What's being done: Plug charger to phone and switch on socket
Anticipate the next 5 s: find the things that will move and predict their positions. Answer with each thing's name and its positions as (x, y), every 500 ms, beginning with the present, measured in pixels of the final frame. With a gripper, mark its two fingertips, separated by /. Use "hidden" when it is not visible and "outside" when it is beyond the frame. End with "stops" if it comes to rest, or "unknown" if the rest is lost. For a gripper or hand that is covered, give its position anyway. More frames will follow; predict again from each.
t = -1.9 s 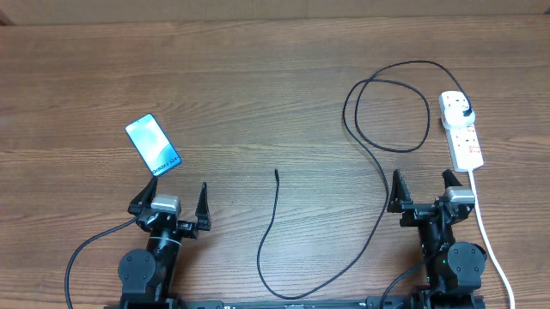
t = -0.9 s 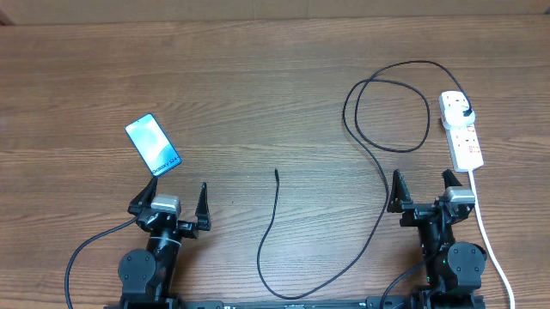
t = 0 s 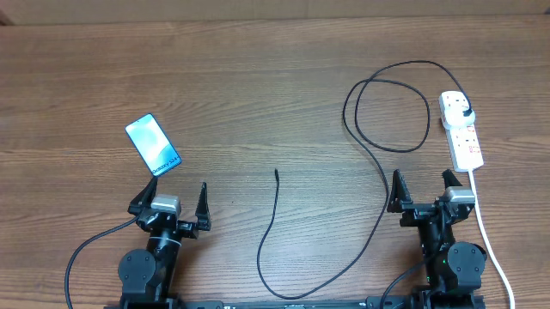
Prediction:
robot's left gripper: (158, 178)/(203, 184) (158, 178)/(203, 184) (158, 178)/(204, 184) (158, 178)/(204, 185) (140, 182)/(191, 186) (126, 178)/(180, 178) (113, 143)/(169, 138) (126, 131)/(180, 125) (145, 137)/(193, 128) (140, 145)/(182, 124) (136, 147)/(175, 125)

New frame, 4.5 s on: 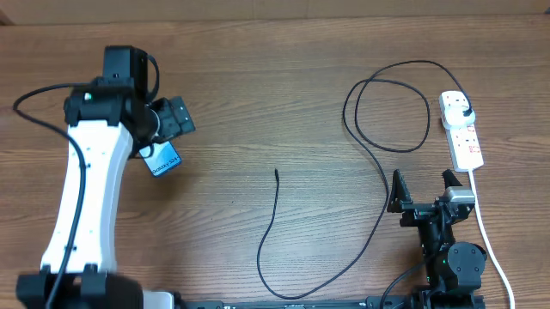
robot's left gripper: (140, 145)/(182, 124) (136, 147)/(175, 125) (144, 152)/(180, 132) (146, 149)/(182, 130) (145, 146)/(180, 127) (137, 147)/(172, 126) (138, 150)/(172, 130) (136, 158)/(169, 138) (136, 158)/(168, 137) (136, 154)/(168, 133) (140, 158)/(171, 136)

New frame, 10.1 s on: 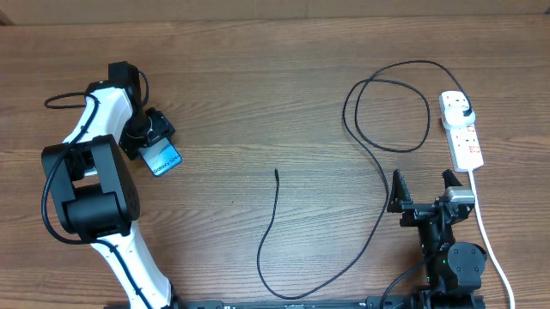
blue-screen smartphone: (153, 146) (153, 146) (153, 148) (153, 147) (158, 130) (188, 114) (208, 100) (210, 98) stops
robot's left gripper: (144, 155)/(167, 139) (144, 156)/(167, 140) (144, 157)/(168, 141) (143, 158)/(167, 141) (150, 135)/(173, 116) (192, 121)/(204, 95) (208, 114)/(212, 83) (209, 111)/(213, 80) stops

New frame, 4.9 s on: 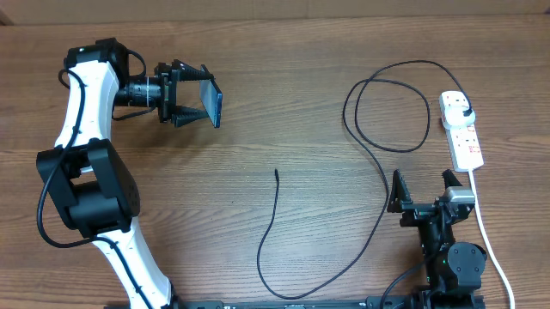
blue-screen smartphone: (211, 96) (211, 96) (211, 97) (211, 97) (211, 100) (211, 100) (211, 100) (211, 100) (211, 101) (210, 107) (215, 113)
robot's left gripper: (210, 109)/(213, 77) (211, 109)/(213, 78) (211, 109)/(213, 78) (211, 111)/(213, 79) (212, 112)/(213, 79) (212, 113)/(213, 79) (212, 113)/(213, 79) (212, 113)/(213, 79) (212, 114)/(213, 80) (210, 119)/(213, 86) (214, 125)/(221, 94)

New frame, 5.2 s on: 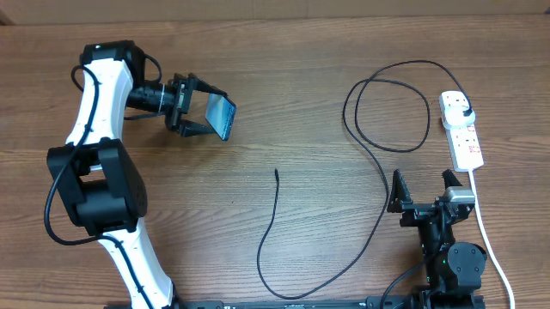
blue-screen smartphone: (219, 115) (223, 117) (227, 119) (230, 121) (232, 123) (238, 126) (258, 130) (280, 136) (301, 140) (315, 142) (323, 145)
robot's left gripper: (217, 126)/(225, 95) (224, 130)/(234, 100) (225, 130)/(236, 100) (226, 131)/(237, 101) (227, 132)/(238, 103) (233, 137)/(247, 108) (253, 143)/(267, 115) (278, 151)/(294, 124) (303, 154)/(319, 127) (312, 156)/(327, 129) (324, 159)/(340, 131)
robot's right gripper: (399, 172)/(444, 171) (397, 172)/(442, 170) (400, 171)/(445, 167) (400, 150)/(446, 149) (358, 134)/(389, 133) (345, 132)/(365, 148) (332, 136)/(354, 152) (310, 145)/(338, 156) (310, 146)/(338, 157) (319, 144)/(346, 155) (328, 143)/(346, 152)

